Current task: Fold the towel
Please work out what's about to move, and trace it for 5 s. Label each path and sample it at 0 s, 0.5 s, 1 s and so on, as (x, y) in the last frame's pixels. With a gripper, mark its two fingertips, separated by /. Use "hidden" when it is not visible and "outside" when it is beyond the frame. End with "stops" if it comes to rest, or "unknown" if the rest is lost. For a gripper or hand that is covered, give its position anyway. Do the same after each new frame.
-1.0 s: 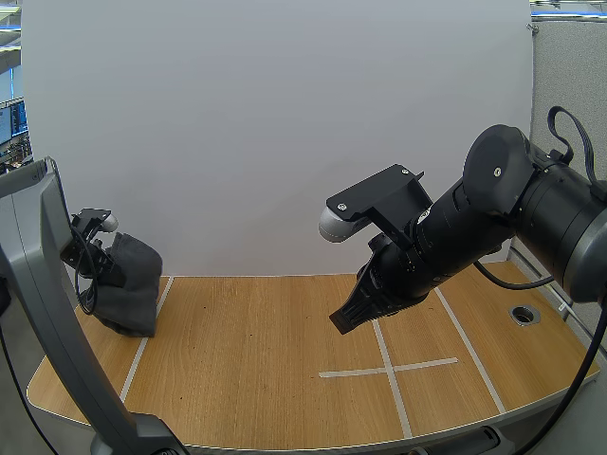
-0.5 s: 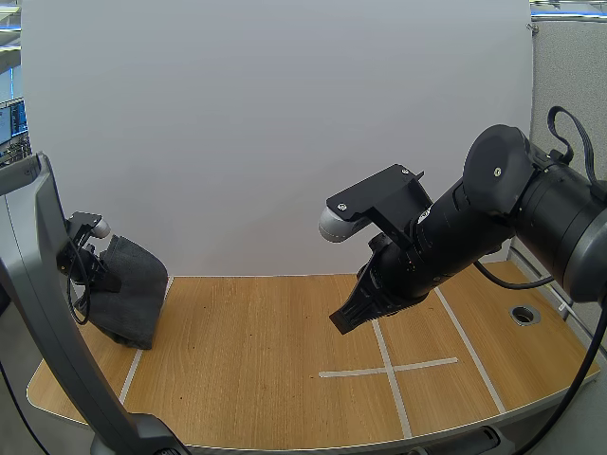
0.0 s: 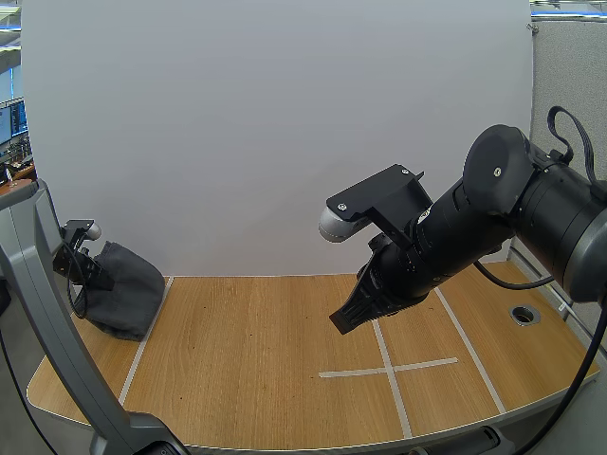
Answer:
dark gray towel: (121, 293) (120, 297) (119, 301) (117, 303) stops
robot's left gripper: (106, 284)/(110, 284) (108, 299)/(113, 300) (104, 301)/(108, 302) (98, 301)/(102, 302) (98, 303)/(102, 304) (95, 303)/(99, 303) (93, 301)/(100, 302) (62, 260)/(85, 259) (49, 165)/(78, 166) (60, 129)/(93, 131) (69, 135)/(106, 138)
robot's right gripper: (353, 305)/(353, 305) (353, 305)/(353, 305) (354, 305)/(354, 305) (354, 305)/(354, 305) (354, 305)/(354, 305) (354, 305)/(354, 305) (354, 305)/(354, 305) (354, 305)/(354, 305) (389, 286)/(389, 286) (476, 214)/(476, 214) (515, 199)/(515, 199)

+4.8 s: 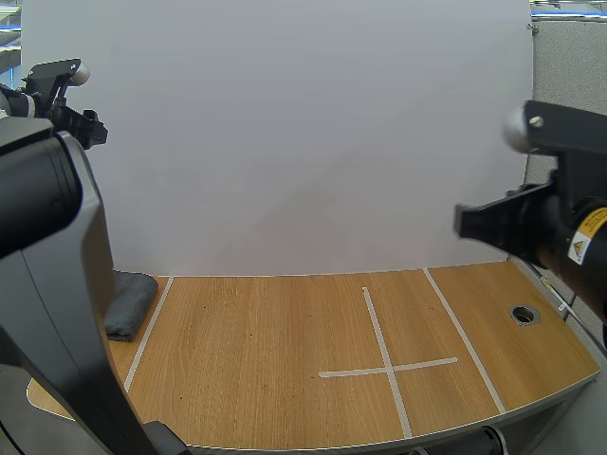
robot's left gripper: (66, 135)/(102, 137) (70, 126)/(108, 130) (70, 114)/(110, 120) (80, 100)/(121, 104) (176, 109)/(177, 110) (159, 174)/(159, 174) (144, 192)/(144, 192) (144, 265)/(144, 265) (171, 306)/(171, 306) (176, 335)/(176, 335) (177, 335)/(177, 335)
robot's right gripper: (535, 192)/(535, 192) (462, 255)/(462, 255) (434, 303)/(434, 303) (421, 333)/(421, 333) stops

